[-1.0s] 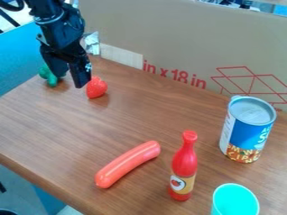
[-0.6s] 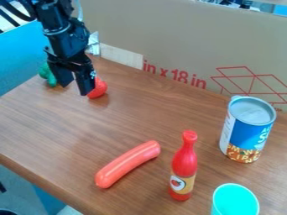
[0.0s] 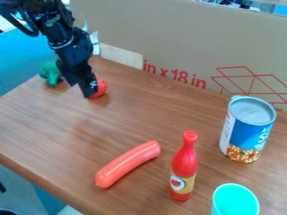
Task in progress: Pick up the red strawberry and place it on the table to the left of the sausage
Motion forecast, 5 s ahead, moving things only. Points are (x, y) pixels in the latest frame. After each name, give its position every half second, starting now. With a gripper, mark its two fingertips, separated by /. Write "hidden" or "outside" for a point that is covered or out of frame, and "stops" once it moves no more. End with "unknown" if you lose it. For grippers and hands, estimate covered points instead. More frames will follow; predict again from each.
red strawberry: (96, 88) (96, 88) (96, 88) (96, 87) (96, 88) (91, 83) (66, 98) (63, 122) (70, 139) (80, 134) (83, 134)
black robot gripper: (89, 95)/(74, 84) (90, 102)/(72, 91) (92, 102)/(74, 93) (94, 99)/(79, 93) (96, 99)/(83, 95) (90, 99)/(78, 94) (58, 119)/(47, 112) (55, 142)/(43, 136) (61, 160)/(49, 154) (64, 151)/(57, 147) (70, 132)/(55, 123)

